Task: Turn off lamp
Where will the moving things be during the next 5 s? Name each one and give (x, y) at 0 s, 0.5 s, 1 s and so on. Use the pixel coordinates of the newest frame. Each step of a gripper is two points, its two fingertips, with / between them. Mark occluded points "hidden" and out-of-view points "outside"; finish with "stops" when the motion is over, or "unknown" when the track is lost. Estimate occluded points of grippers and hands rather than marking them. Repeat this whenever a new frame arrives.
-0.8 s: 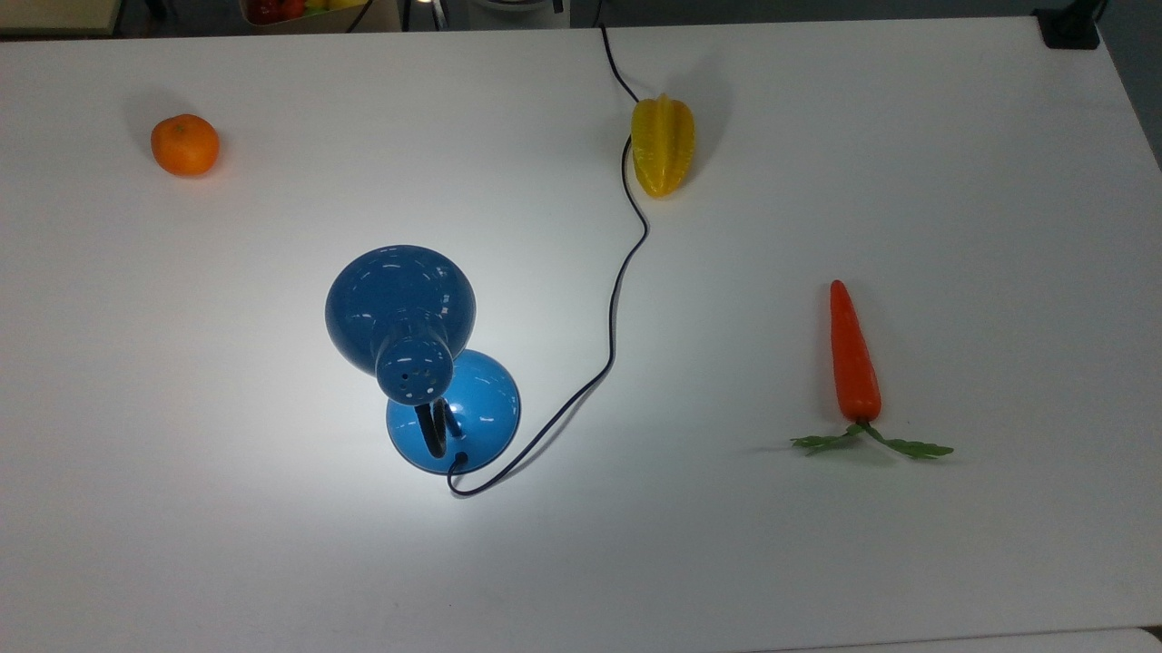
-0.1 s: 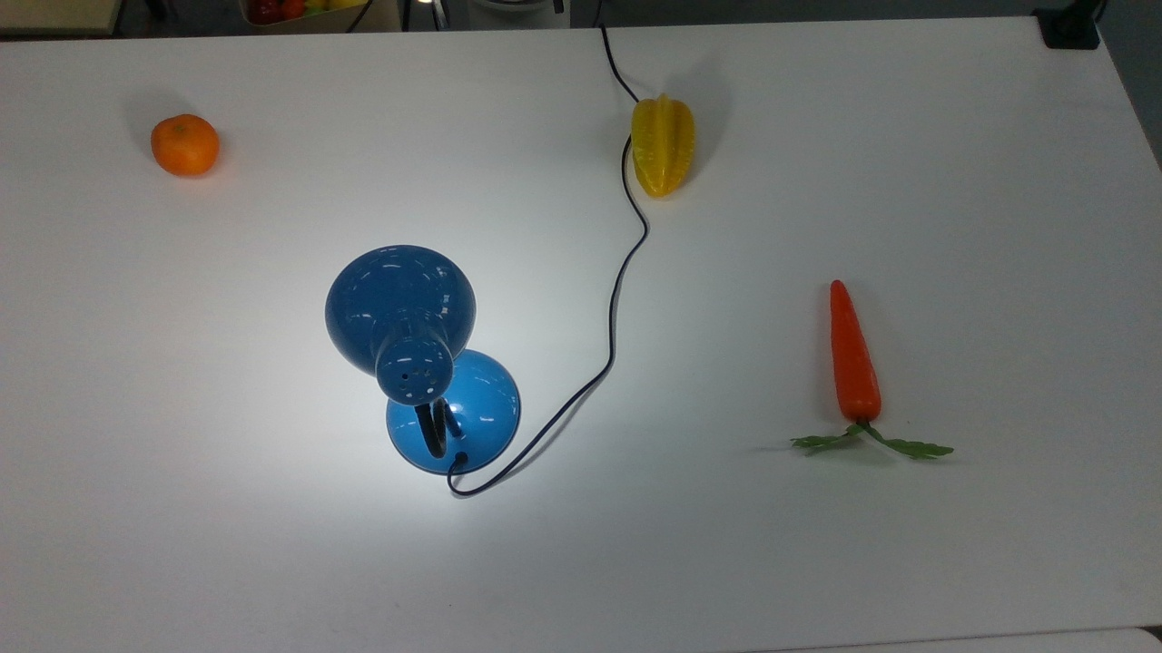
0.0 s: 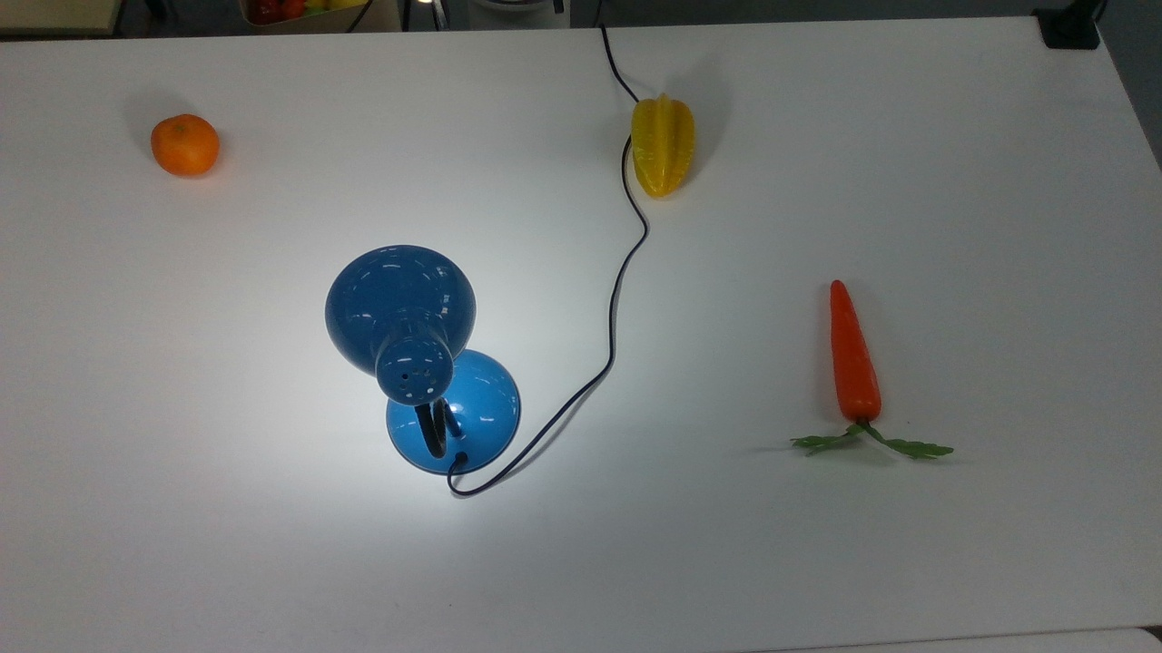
black two-finger gripper: (409, 18)/(557, 11) (410, 19)/(556, 11) (427, 24)/(542, 16) (447, 30)/(525, 22) (475, 35)/(500, 33) (482, 40)/(491, 40) (450, 113)/(460, 113) (420, 186)/(429, 186) (408, 270)/(417, 270) (407, 315)/(416, 315) (421, 341)/(430, 341)

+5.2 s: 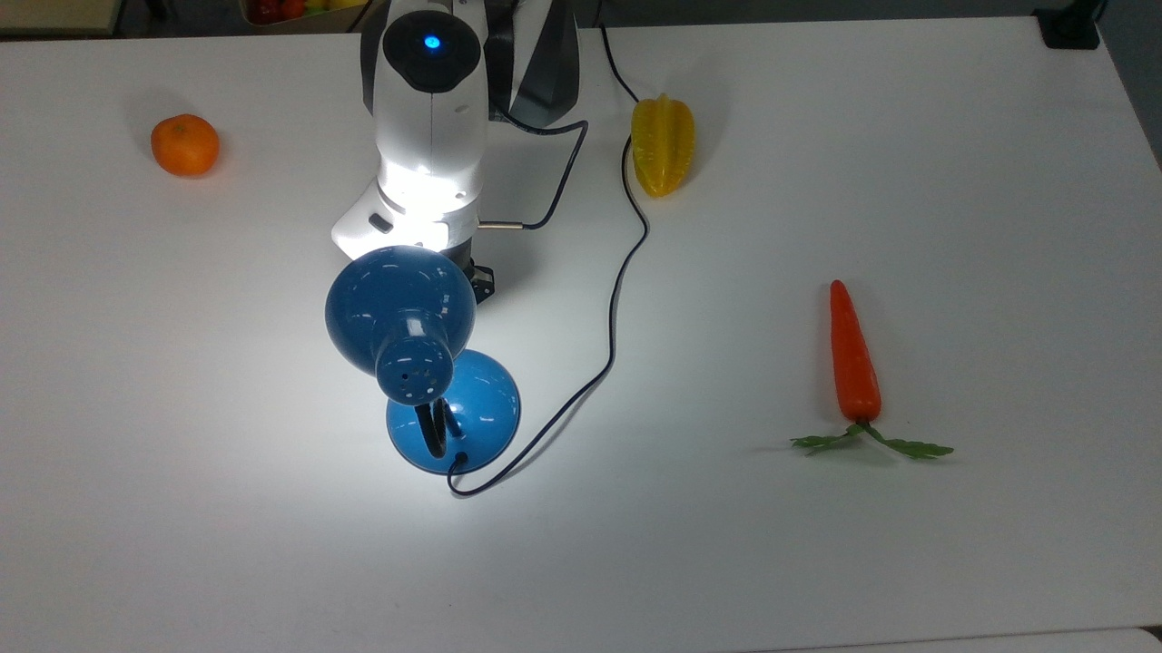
black two-finger gripper: (432, 352)/(441, 352) (436, 367)/(445, 367) (438, 369)/(447, 369) (438, 372)/(447, 372) (439, 373)/(448, 373) (444, 376)/(453, 376) (447, 381)/(456, 381) (446, 375)/(455, 375) (438, 356)/(448, 356) (408, 286)/(428, 285) (382, 170)/(447, 169)

